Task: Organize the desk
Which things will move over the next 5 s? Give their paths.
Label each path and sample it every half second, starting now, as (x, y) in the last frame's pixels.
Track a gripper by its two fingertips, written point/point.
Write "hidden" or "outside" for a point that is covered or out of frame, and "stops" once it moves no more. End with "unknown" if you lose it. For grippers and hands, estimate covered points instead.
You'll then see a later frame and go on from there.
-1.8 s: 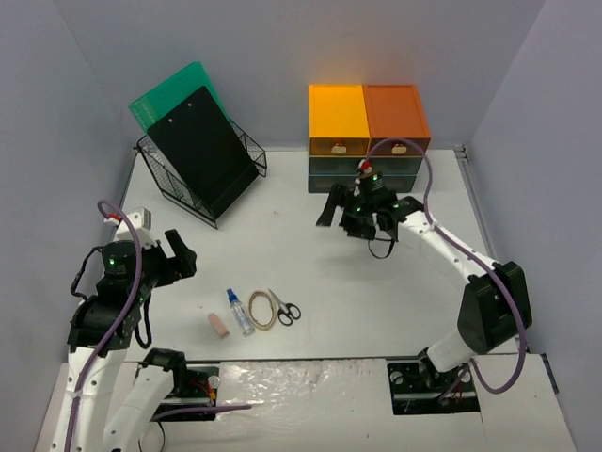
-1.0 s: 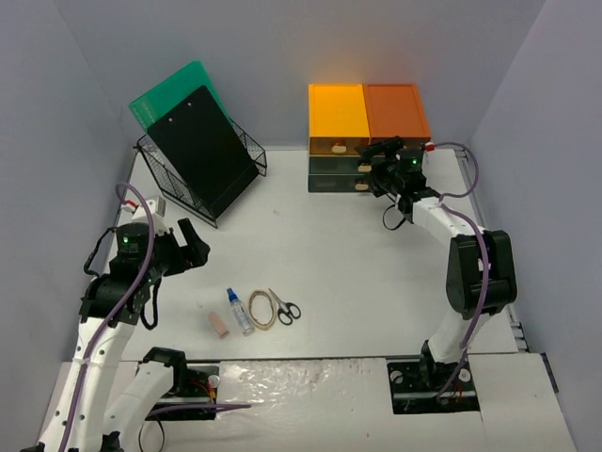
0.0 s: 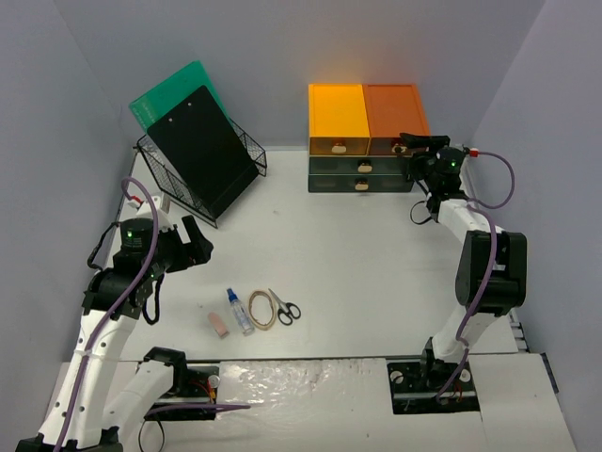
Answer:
clear drawer of the red-orange box: (397, 131) (397, 131) (397, 131) (397, 131) (397, 131) (397, 131) (397, 131) (398, 137) (401, 146) (402, 155) (403, 159)
robot's right gripper: (403, 134)/(401, 153) (402, 138)/(401, 147) (400, 139)/(398, 149) (397, 139)/(395, 148) (398, 144)/(396, 154) (398, 143)/(397, 152) (396, 141)/(395, 146) (398, 146)/(397, 152) (400, 159)/(399, 165) (401, 169)/(400, 175) (400, 173)/(400, 182)

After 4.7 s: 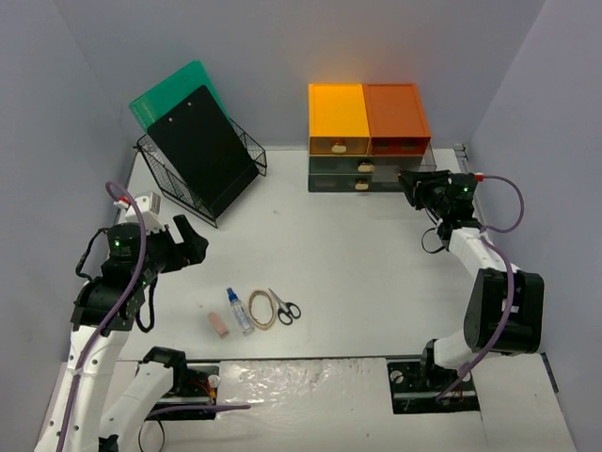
robot's left gripper: (176, 249)/(204, 242) (175, 248)/(203, 241) (174, 249)/(202, 242) (173, 248)/(202, 242) (171, 252)/(199, 245) (167, 254)/(196, 247) (152, 253)/(183, 243) (132, 252)/(164, 240) stops
robot's right gripper: (400, 174)/(400, 179) (397, 174)/(398, 194) (396, 178)/(400, 201) (351, 184)/(366, 201) (299, 283)/(317, 281) (267, 303)/(281, 296) (240, 310)/(253, 301) (233, 320)/(245, 311) stops

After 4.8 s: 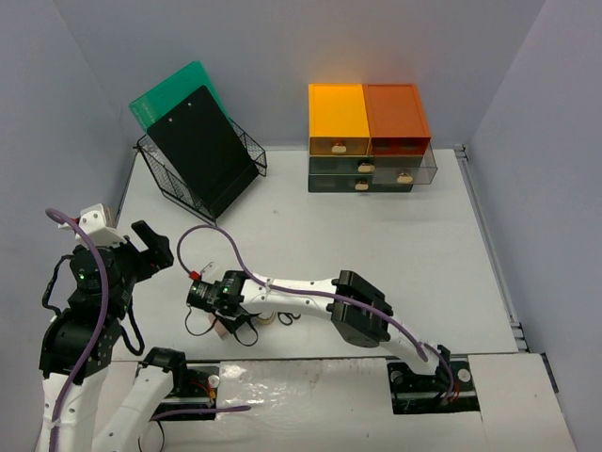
clear bottle with blue cap: (241, 312) (241, 312) (256, 271) (272, 230) (294, 186) (379, 142) (404, 143) (401, 146) stops
robot's left gripper: (134, 251)/(166, 238) (134, 251)/(166, 238) (133, 251)/(166, 238) (132, 251)/(165, 238) (133, 248)/(165, 235) (138, 248)/(170, 236) (141, 248)/(172, 236) (145, 237)/(176, 226) (169, 192)/(199, 182) (216, 149)/(244, 142) (258, 117)/(283, 110)
robot's right gripper: (240, 321)/(250, 311) (232, 322)/(242, 311) (230, 326)/(239, 315) (239, 311)/(245, 305) (281, 194)/(290, 194) (378, 133)/(383, 141) (401, 130)/(403, 139) (394, 141)/(395, 149) (390, 141)/(391, 149) (392, 131)/(394, 149) (403, 120)/(408, 139)

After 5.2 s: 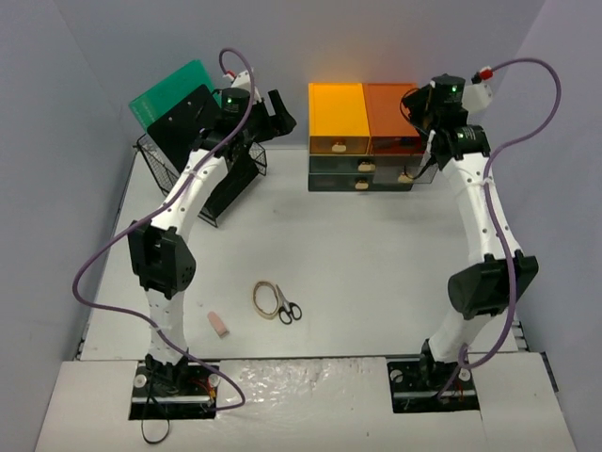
clear drawer of the red-orange box: (403, 159) (403, 159) (403, 159) (403, 159) (402, 156) (400, 147) (400, 142) stops
robot's left gripper: (272, 130)/(295, 123) (305, 164)/(328, 163) (351, 194)/(372, 200) (366, 192)/(386, 202) (367, 159)/(389, 173) (355, 155)/(376, 168) (351, 152)/(371, 166) (345, 174)/(361, 189) (368, 179)/(370, 182) (385, 172)/(386, 173) (380, 156)/(381, 156)
robot's right gripper: (410, 99)/(419, 116) (402, 107)/(413, 117) (399, 105)/(411, 116) (396, 107)/(408, 117) (395, 109)/(407, 119) (389, 112)/(401, 121) stops

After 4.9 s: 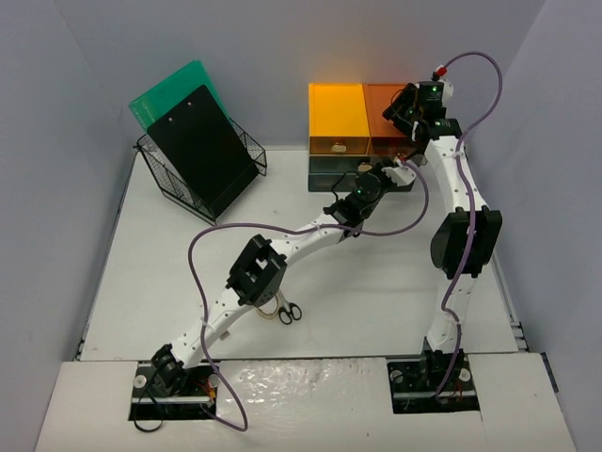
robot's left gripper: (386, 161)/(387, 162) (374, 149)/(375, 150) (352, 160)/(360, 168) (347, 171)/(355, 186) (326, 138)/(340, 153) (323, 148)/(334, 164) (318, 146)/(331, 160) (318, 145)/(335, 155) (319, 144)/(336, 148) (340, 152)/(355, 152) (325, 166)/(337, 157)
robot's right gripper: (386, 113)/(398, 123) (385, 112)/(397, 122) (382, 110)/(393, 120) (382, 110)/(394, 120) (381, 108)/(392, 118) stops

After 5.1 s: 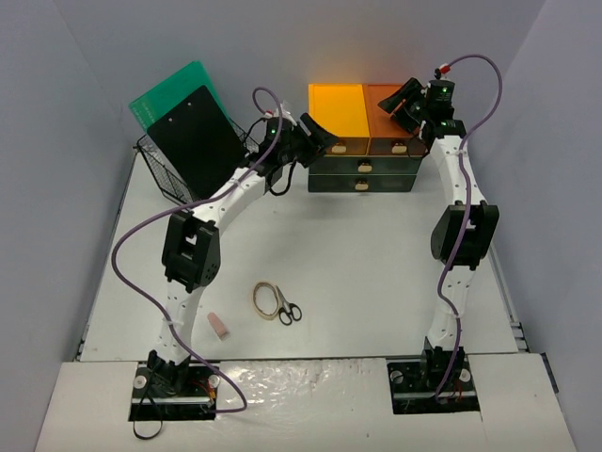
robot's left gripper: (326, 149)/(336, 139) (333, 128)/(336, 115) (339, 149)/(342, 136) (340, 144)/(343, 131) (340, 158)/(343, 145) (343, 146)/(345, 133) (348, 159)/(351, 148) (343, 156)/(347, 145) (346, 153)/(350, 144) (348, 153)/(351, 144) (341, 152)/(344, 143)

